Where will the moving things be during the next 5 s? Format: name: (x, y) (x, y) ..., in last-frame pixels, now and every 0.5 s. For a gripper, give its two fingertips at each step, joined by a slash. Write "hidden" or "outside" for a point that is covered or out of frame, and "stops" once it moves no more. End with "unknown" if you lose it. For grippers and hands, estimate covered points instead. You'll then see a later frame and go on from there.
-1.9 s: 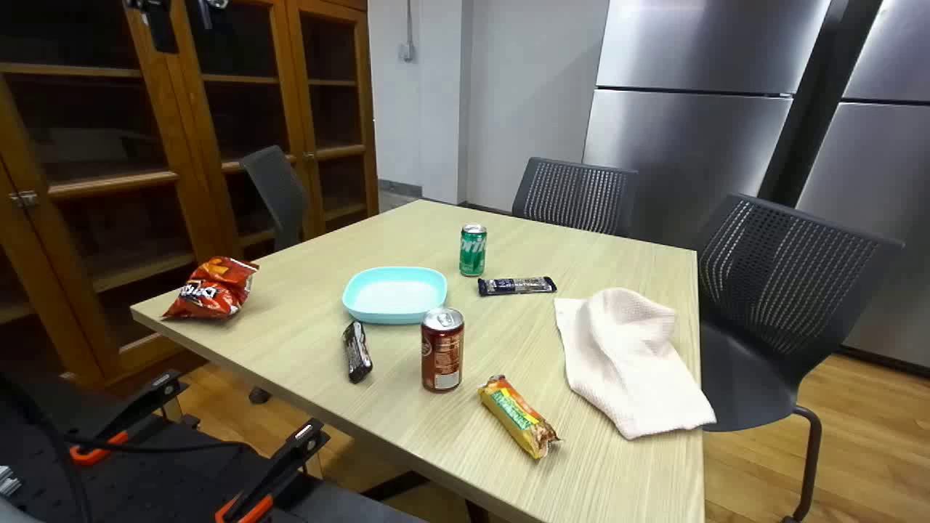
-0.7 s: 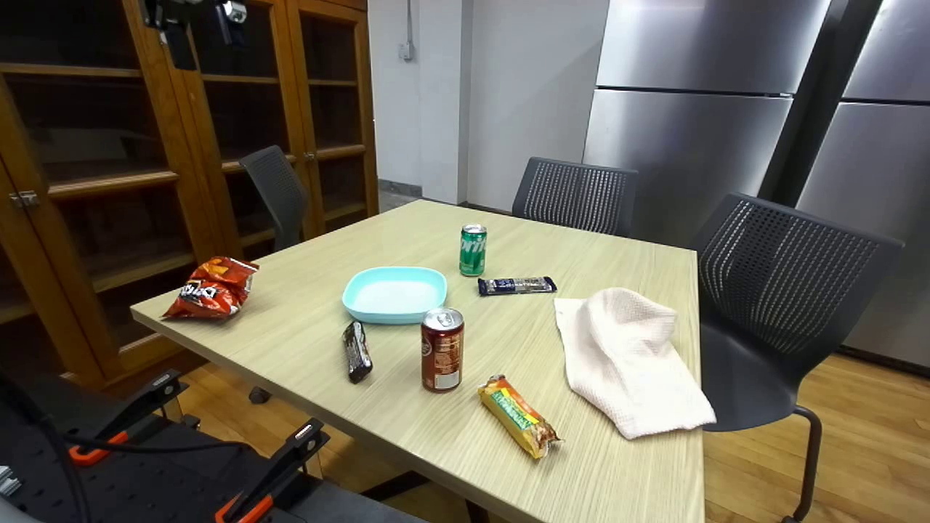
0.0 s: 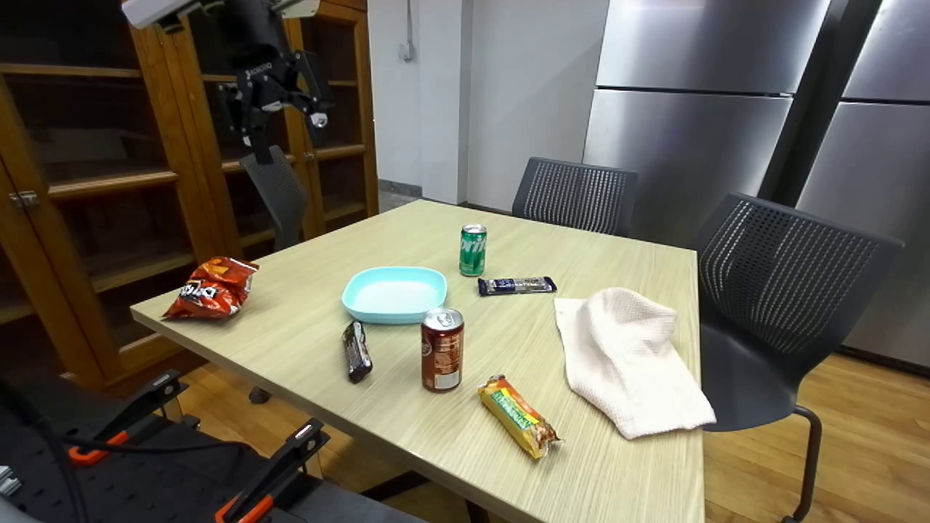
dark brown candy bar: (356, 352) (356, 352) (356, 352) (356, 352) (356, 352) (356, 352) (356, 352) (356, 352) (356, 352) (362, 349) (368, 330)
gripper: (324, 148)/(271, 163) (345, 182)/(292, 196) (346, 181)/(292, 195) (349, 198)/(295, 212) (369, 251)/(314, 261) (381, 304)/(324, 310) (387, 326)/(330, 332) (387, 339)/(331, 347) (381, 344)/(337, 351) (371, 346)/(361, 348) (374, 331)/(367, 333)

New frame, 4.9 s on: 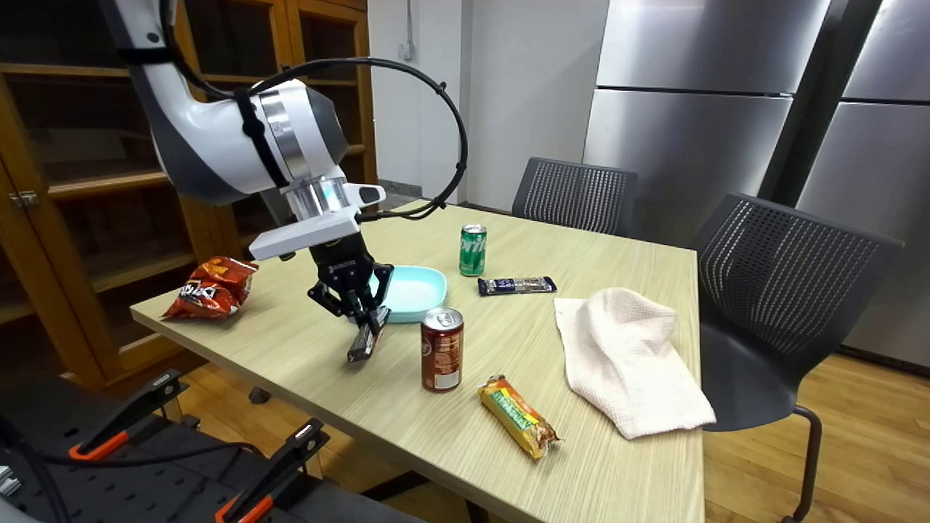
dark brown candy bar: (368, 334) (370, 302) (371, 271) (375, 247) (378, 246) (379, 263) (378, 280) (376, 289) stops
gripper: (375, 333)/(368, 335) (371, 305)/(364, 307) (379, 270)/(372, 272) (377, 243)/(371, 244) (387, 239)/(382, 241) (383, 262)/(377, 264) (383, 281)/(377, 283) (390, 283)/(372, 289) (409, 250)/(367, 263) (438, 241)/(393, 244) (464, 245)/(422, 242)

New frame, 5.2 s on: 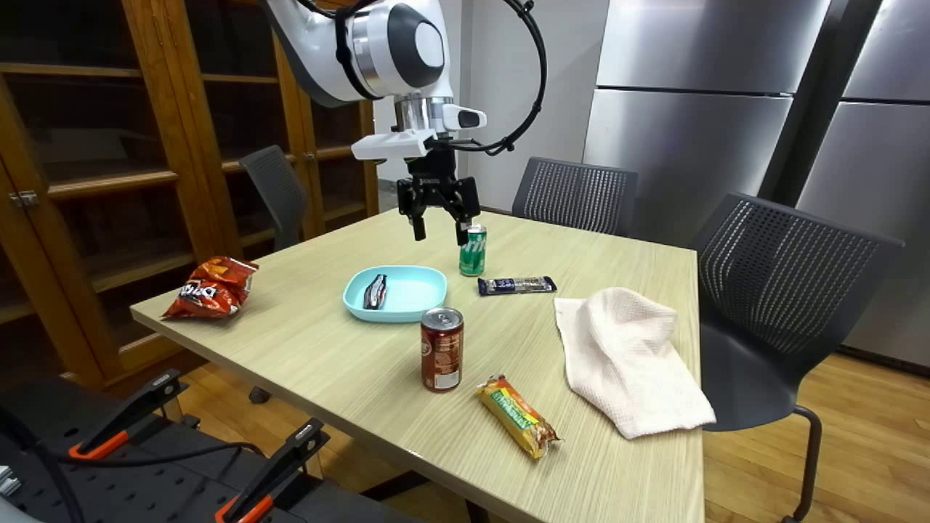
gripper: (463, 245)/(422, 241) (463, 245)/(422, 242) (462, 246)/(425, 237) (483, 245)/(453, 229) (496, 246)/(471, 228) (512, 251)/(493, 233) (512, 270)/(497, 252) (521, 285)/(509, 268) (522, 298)/(511, 281) (521, 300)/(513, 288) (520, 295)/(517, 291)

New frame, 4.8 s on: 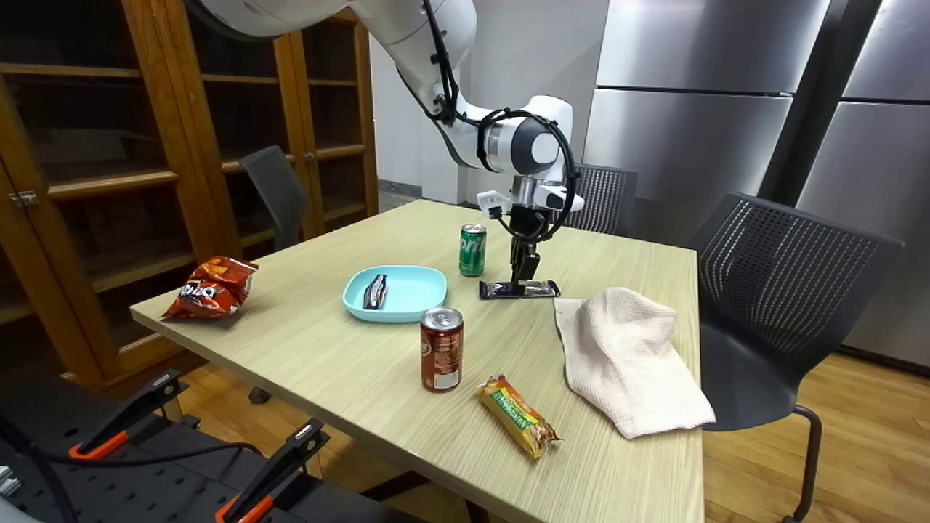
dark blue snack bar: (519, 289) (521, 286) (506, 277) (490, 266) (461, 261) (434, 264) (416, 269) (404, 276) (395, 285) (392, 292) (392, 292)
gripper: (519, 298)/(515, 292) (521, 293)/(519, 290) (520, 280)/(517, 277) (501, 268)/(497, 266) (464, 266)/(458, 265) (438, 267)/(430, 266) (421, 272)/(413, 273) (407, 279)/(398, 281) (401, 284)/(392, 287) (408, 277)/(383, 283) (421, 249)/(377, 258)

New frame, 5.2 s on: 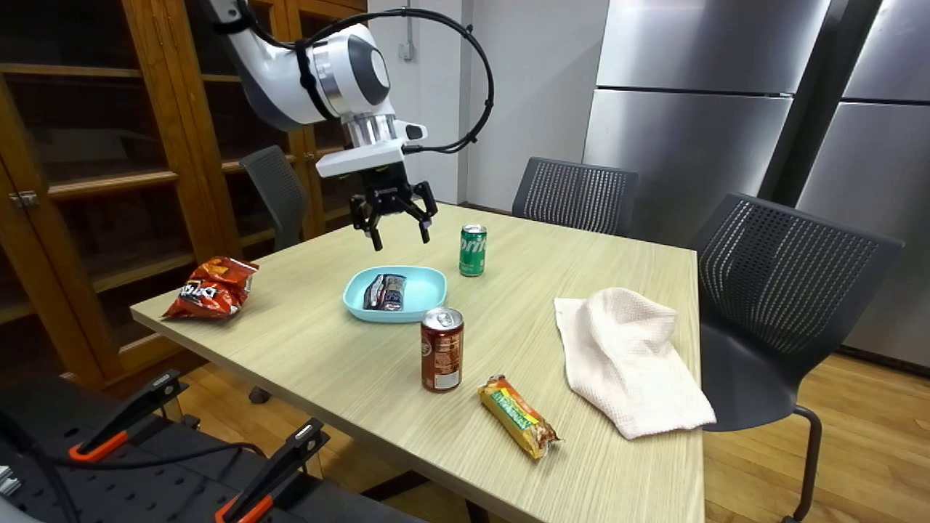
gripper: (425, 243)/(381, 251) (439, 236)/(393, 240) (440, 238)/(393, 241) (448, 242)/(398, 245) (488, 244)/(429, 249) (516, 259)/(451, 265) (535, 280)/(471, 292) (539, 319)/(477, 333) (545, 330)/(484, 344) (543, 336)/(482, 351) (549, 360)/(488, 378)

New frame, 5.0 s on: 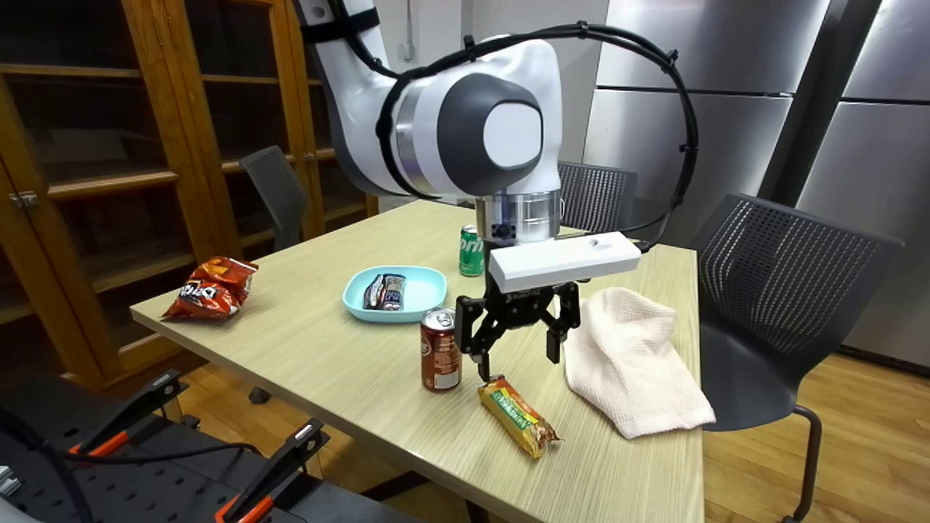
yellow and green granola bar: (519, 417) (519, 417) (519, 417) (524, 418) (537, 406) (543, 371) (524, 319) (495, 280) (461, 260) (428, 240) (421, 253)
gripper: (549, 360)/(488, 378) (549, 392)/(490, 414) (543, 408)/(495, 430) (529, 419)/(504, 431) (549, 410)/(522, 423) (553, 372)/(526, 384) (538, 320)/(511, 332) (499, 271)/(475, 281) (461, 238)/(437, 246) (439, 244)/(416, 249) (432, 262)/(411, 265)

